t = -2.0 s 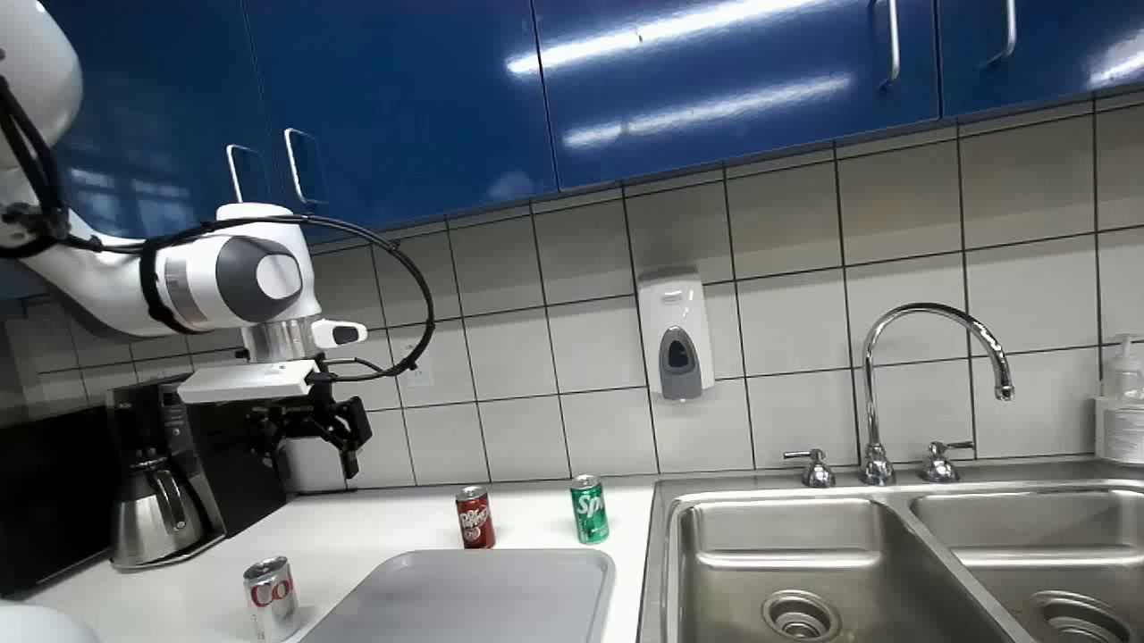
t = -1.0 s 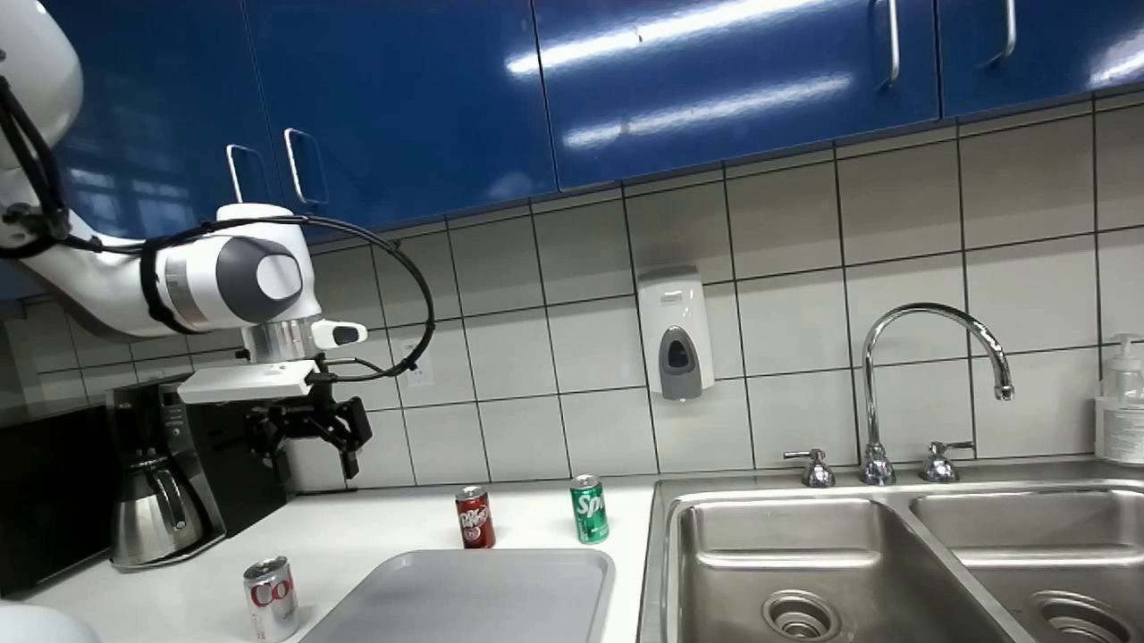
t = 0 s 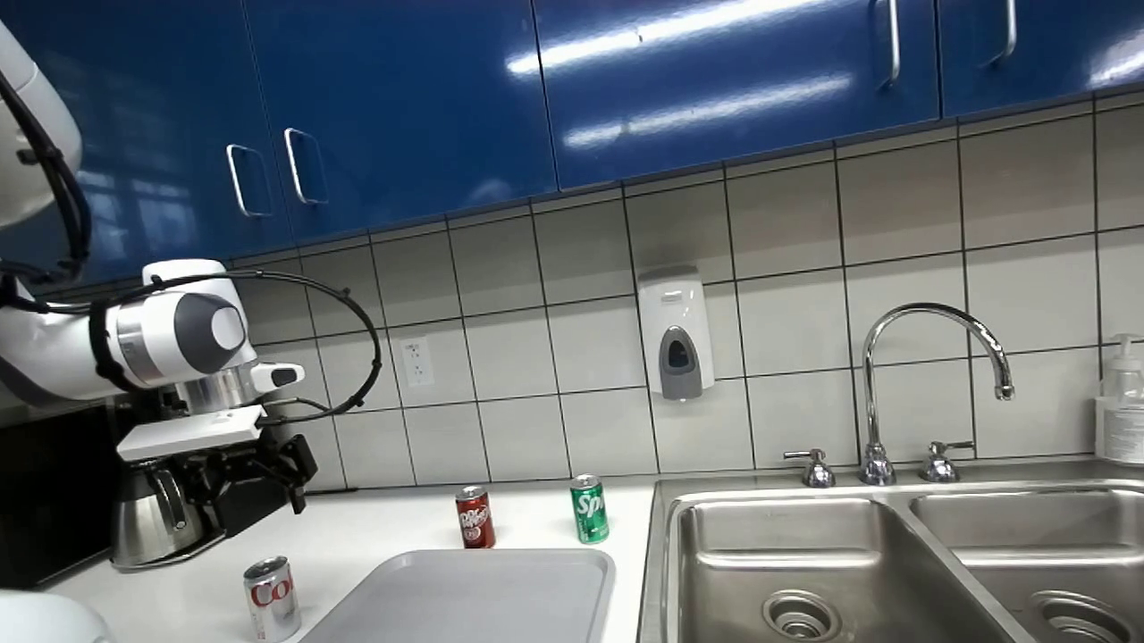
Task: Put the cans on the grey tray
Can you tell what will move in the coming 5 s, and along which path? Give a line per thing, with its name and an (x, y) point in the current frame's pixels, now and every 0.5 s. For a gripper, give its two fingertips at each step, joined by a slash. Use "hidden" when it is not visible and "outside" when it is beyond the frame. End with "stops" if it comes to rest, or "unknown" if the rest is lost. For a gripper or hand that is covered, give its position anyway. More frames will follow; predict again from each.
gripper: (300, 509)/(232, 525) (302, 527)/(235, 542) (294, 540)/(227, 556) (291, 556)/(223, 574) (293, 568)/(225, 586) (301, 579)/(234, 599) (313, 581)/(248, 601) (314, 577)/(250, 597) (308, 578)/(243, 599) (304, 578)/(238, 599) (297, 585)/(239, 605)

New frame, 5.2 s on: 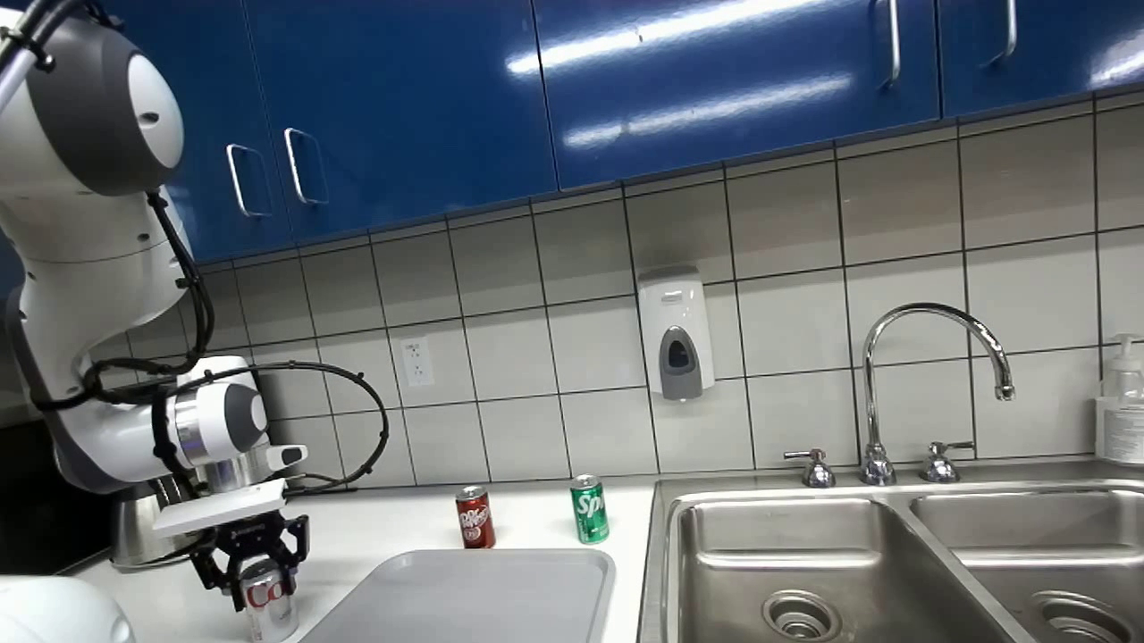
silver Diet Coke can: (268, 600) (278, 589) (287, 578) (299, 571) (316, 580) (328, 593) (341, 605) (351, 614) stops
gripper: (291, 590)/(246, 606) (291, 581)/(247, 596) (300, 555)/(257, 570) (320, 561)/(277, 576) (338, 570)/(296, 583) (355, 584)/(312, 597) (364, 593)/(322, 604) (372, 596)/(319, 610) (377, 587)/(313, 603) (383, 559)/(323, 576) (399, 543)/(342, 560)

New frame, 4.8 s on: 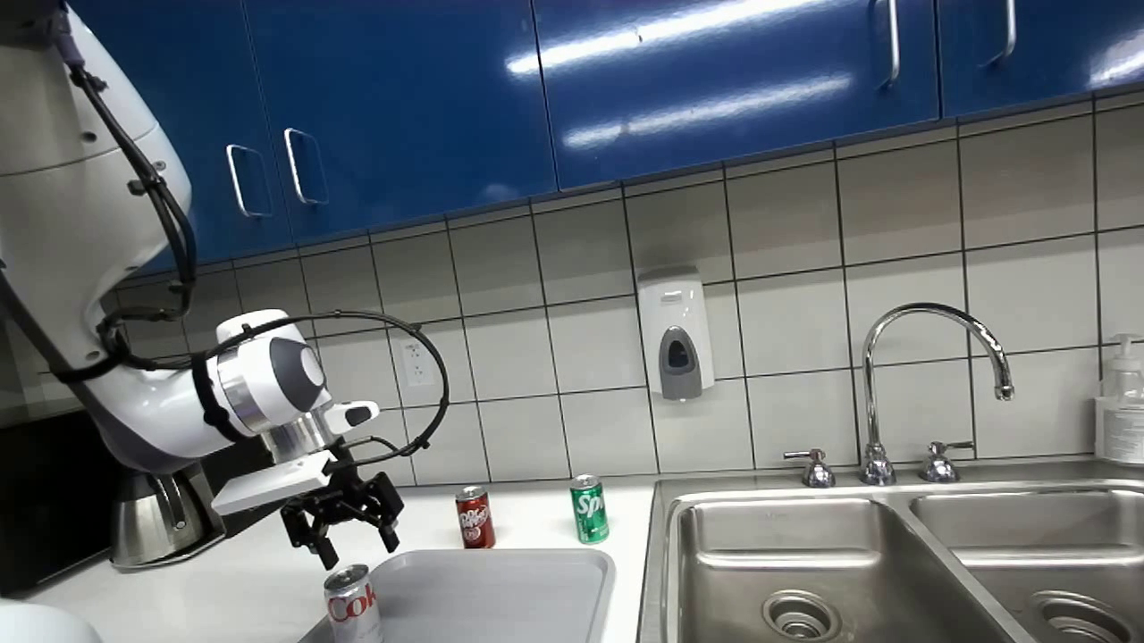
gripper: (393, 547)/(335, 566) (403, 535)/(350, 548) (406, 532)/(354, 544) (403, 536)/(352, 548) (411, 542)/(363, 552) (429, 541)/(385, 546) (448, 535)/(406, 537) (457, 533)/(417, 532) (472, 531)/(433, 528) (478, 525)/(439, 523) (488, 523)/(449, 522)

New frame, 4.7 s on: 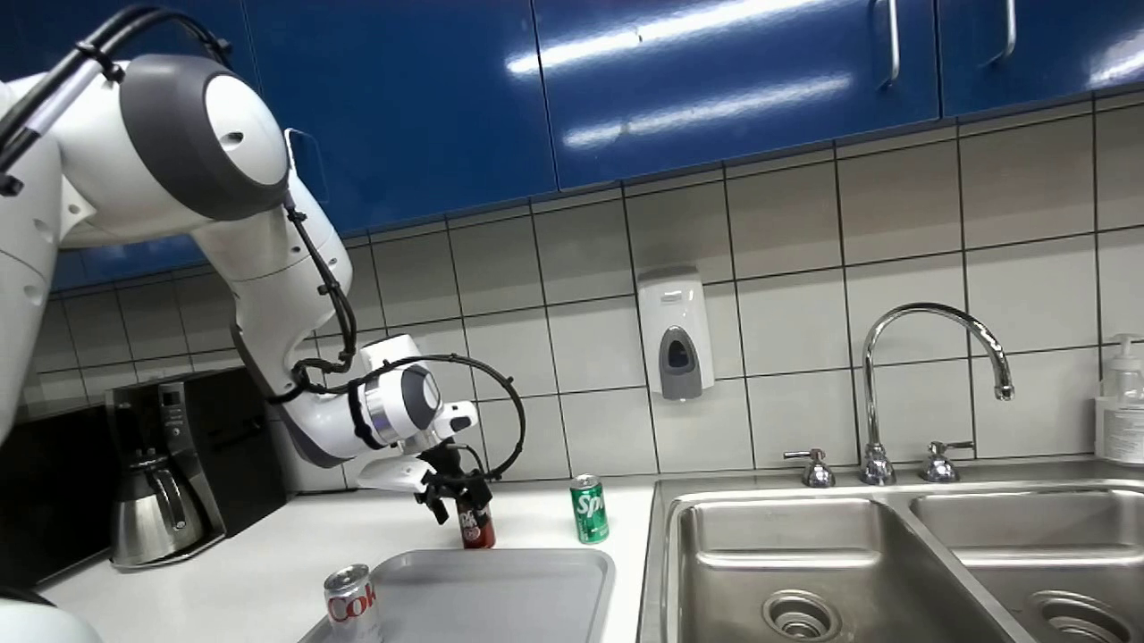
red Dr Pepper can: (475, 518) (475, 518) (475, 518) (476, 518) (474, 518) (468, 512) (464, 518) (461, 527) (458, 536) (456, 547) (456, 554)
gripper: (484, 524)/(445, 522) (489, 522)/(450, 521) (491, 521)/(455, 521) (489, 522)/(463, 522) (488, 522)/(462, 522) (482, 516)/(455, 516) (480, 509)/(453, 510) (475, 519)/(448, 519) (473, 536)/(445, 535) (471, 548)/(442, 548) (470, 554)/(441, 553)

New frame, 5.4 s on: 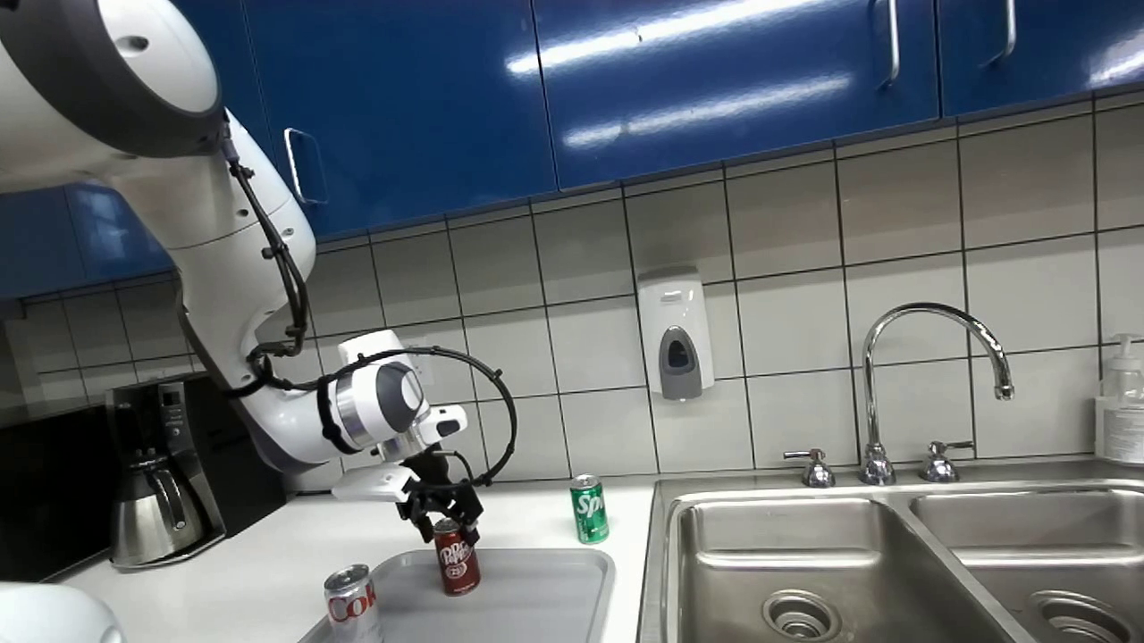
gripper: (474, 541)/(432, 541) (477, 516)/(435, 517) (494, 499)/(453, 501) (523, 498)/(482, 499) (524, 498)/(484, 499) (523, 501)/(482, 502) (533, 508)/(492, 508) (561, 507)/(520, 507) (577, 509)/(536, 508) (585, 505)/(545, 503) (595, 505)/(555, 504)

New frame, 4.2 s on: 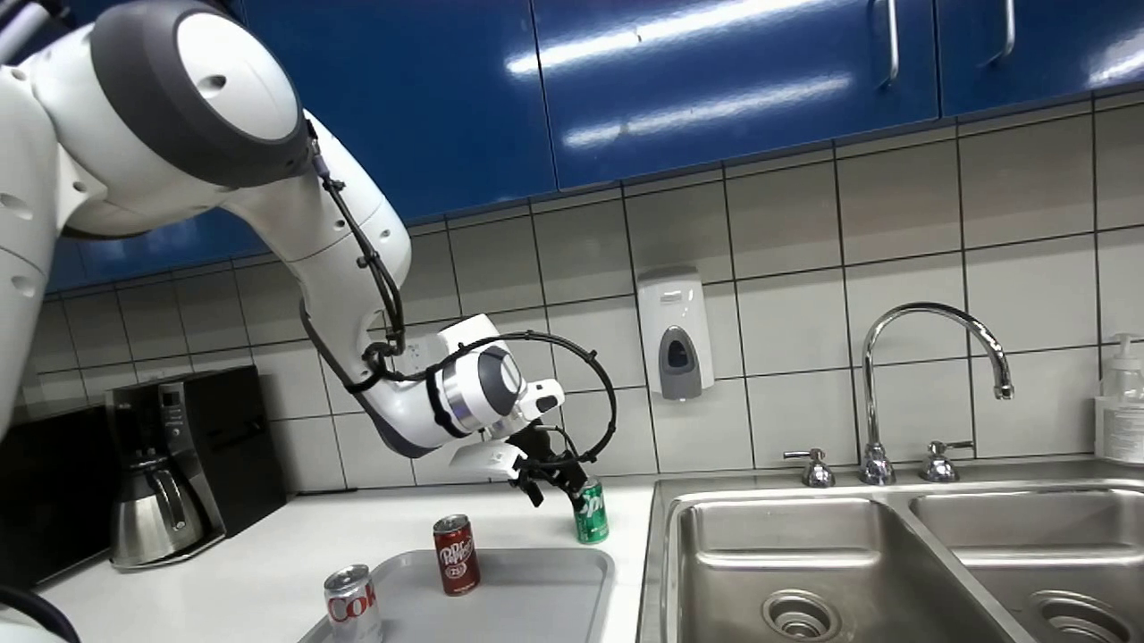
green Sprite can: (590, 509) (590, 509) (590, 509) (590, 509) (590, 509) (590, 508) (588, 505) (578, 493) (554, 491) (549, 510) (545, 525)
gripper: (581, 507)/(540, 505) (589, 505)/(549, 504) (598, 504)/(558, 503) (605, 501)/(565, 499) (609, 503)/(572, 502) (606, 504)/(579, 504) (606, 500)/(579, 500) (595, 490)/(568, 489) (573, 488)/(546, 488) (566, 504)/(538, 504) (563, 516)/(535, 517)

